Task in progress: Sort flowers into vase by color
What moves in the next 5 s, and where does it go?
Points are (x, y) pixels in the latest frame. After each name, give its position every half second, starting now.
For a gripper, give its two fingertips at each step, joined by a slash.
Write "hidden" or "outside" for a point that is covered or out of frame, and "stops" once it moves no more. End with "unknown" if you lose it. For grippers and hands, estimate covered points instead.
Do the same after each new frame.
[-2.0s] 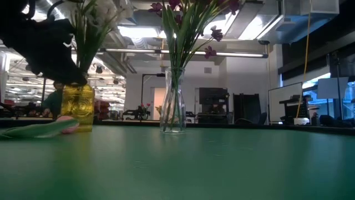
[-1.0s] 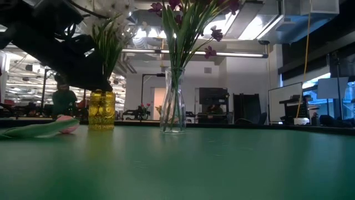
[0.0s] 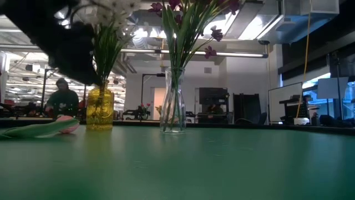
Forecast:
robot's left gripper: (90, 86)/(99, 87) (98, 56)/(103, 49) (68, 44)/(59, 22) outside outside/(6, 136) (7, 132)/(18, 132) outside/(2, 136) outside outside outside outside

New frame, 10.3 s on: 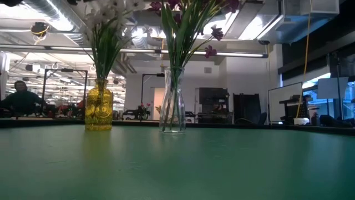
pink tulip with green leaves: (98, 8) (98, 18) (99, 30) (100, 33) (99, 34) (99, 35) (99, 35) (99, 36) stops
robot's left gripper: outside outside (114, 19)/(114, 19) (113, 23)/(113, 23) (106, 26)/(110, 25) (96, 4)/outside outside outside outside outside outside

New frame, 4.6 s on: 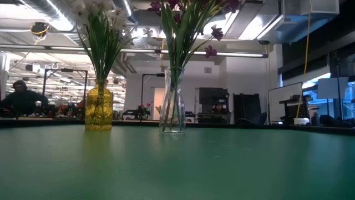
robot's left gripper: outside outside outside (55, 22)/(55, 22) (73, 19)/(73, 19) (77, 21)/(77, 21) (82, 27)/(82, 27) (96, 40)/(96, 40) (93, 27)/(93, 27) (84, 35)/(84, 35) (82, 40)/(82, 40)
robot's right gripper: outside outside outside outside (273, 14)/(272, 14) (285, 7)/(285, 7) (295, 18)/(295, 18) (292, 35)/(292, 35) stops

